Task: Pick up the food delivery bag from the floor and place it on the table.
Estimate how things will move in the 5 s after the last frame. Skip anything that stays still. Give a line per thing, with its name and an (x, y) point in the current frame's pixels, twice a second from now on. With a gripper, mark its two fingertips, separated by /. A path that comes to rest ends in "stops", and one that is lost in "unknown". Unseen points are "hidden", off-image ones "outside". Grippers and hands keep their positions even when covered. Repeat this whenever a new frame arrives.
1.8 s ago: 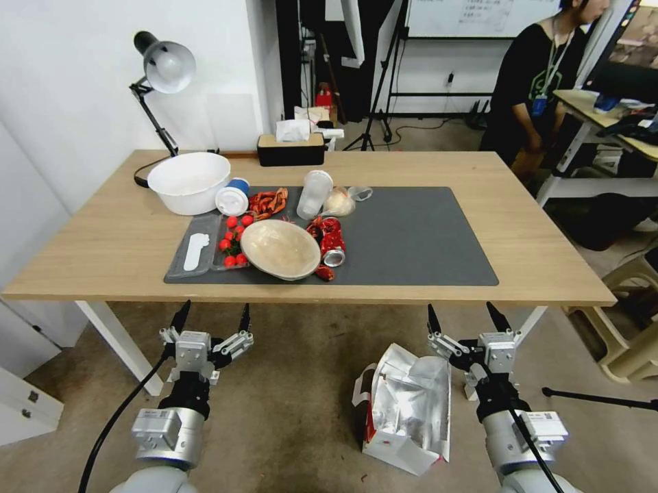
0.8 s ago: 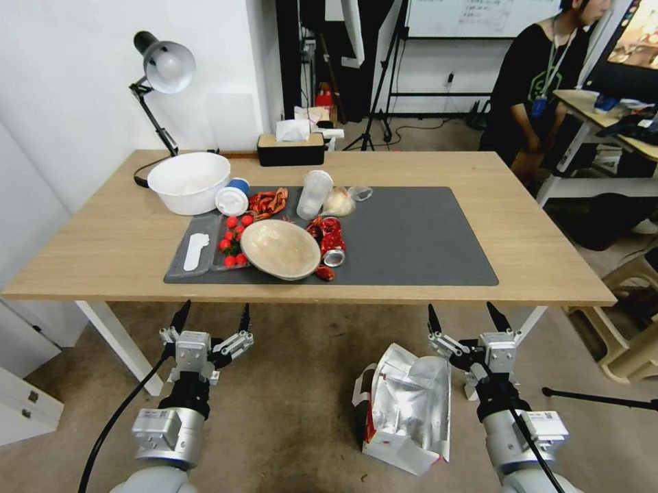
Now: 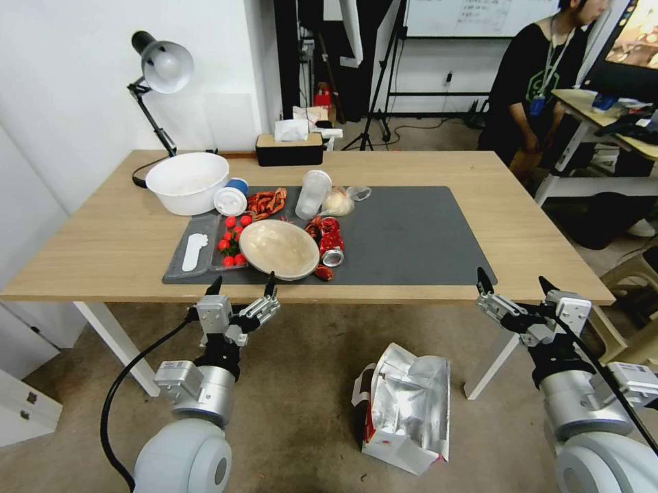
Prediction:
white and red food delivery bag: (407, 410) (407, 410) (408, 409) (410, 406) (411, 403) (413, 401) (415, 398) (416, 396) (418, 393) (420, 390) (422, 388)
robot's left gripper: (223, 277)/(274, 272) (214, 284)/(264, 279) (206, 286)/(256, 281) stops

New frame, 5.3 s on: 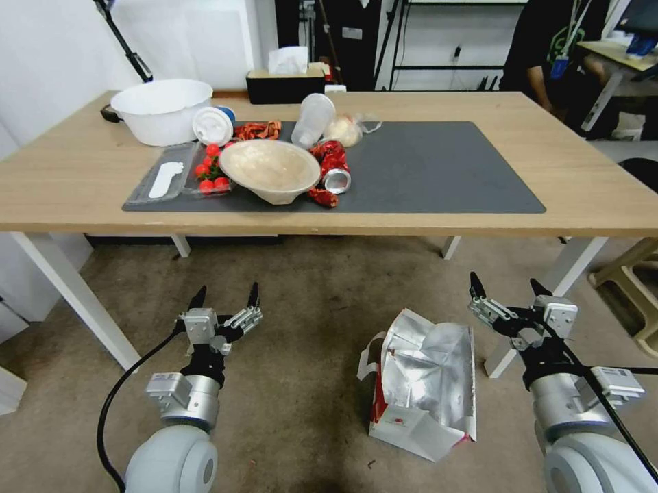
white and red food delivery bag: (424, 386) (426, 383) (428, 380) (430, 377) (432, 375) (435, 371) (437, 368) (439, 364) stops
robot's right gripper: (531, 280)/(474, 273) (531, 280)/(474, 273) (531, 280)/(474, 274) (531, 280)/(473, 273) (530, 280)/(473, 274) (531, 281)/(474, 274) (531, 280)/(474, 274) (529, 282)/(473, 275) (529, 282)/(473, 275) (543, 312)/(487, 301) (523, 323)/(475, 309)

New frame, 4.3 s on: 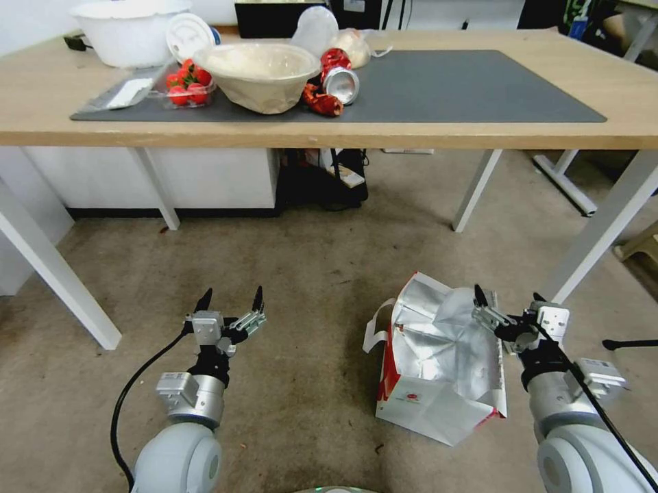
white and red food delivery bag: (441, 360) (439, 361) (438, 362) (437, 362) (438, 361) (435, 362) (436, 369) (446, 374) (453, 379) (455, 384) (456, 389)
robot's right gripper: (533, 292)/(477, 284) (533, 322)/(483, 308) (505, 324)/(461, 311) (489, 323)/(461, 315) (482, 319)/(477, 318) (463, 305)/(463, 305) (427, 276)/(427, 276) (416, 271)/(416, 271) (418, 276)/(418, 276) (417, 283)/(417, 283) (416, 287)/(416, 287)

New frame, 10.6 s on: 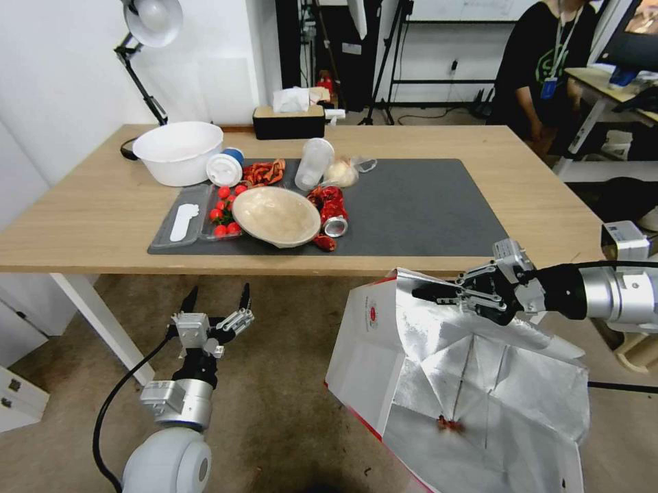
white and red food delivery bag: (460, 395) (460, 395) (460, 395) (460, 395) (460, 395) (454, 388) (437, 300) (462, 208) (478, 181) stops
robot's right gripper: (417, 294)/(417, 294) (417, 294)/(417, 294) (416, 294)/(416, 294) (416, 294)/(416, 294) (416, 294)/(416, 294) (415, 282)/(415, 282) (426, 193)/(426, 193) (505, 85)/(505, 85) (520, 118)/(520, 118) (534, 130)/(534, 130) (542, 132)/(536, 130)

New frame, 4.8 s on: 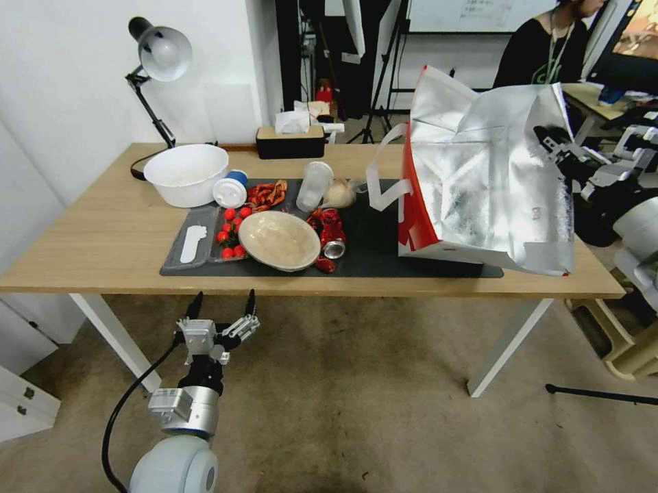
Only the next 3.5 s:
white and red food delivery bag: (484, 178) (475, 175) (466, 172) stops
robot's right gripper: (539, 130)/(538, 130) (548, 131)/(535, 127) (580, 121)/(542, 109) (491, 147)/(461, 173) (502, 234)/(448, 251) (505, 283)/(450, 290) (501, 296)/(447, 300) (501, 293)/(447, 298)

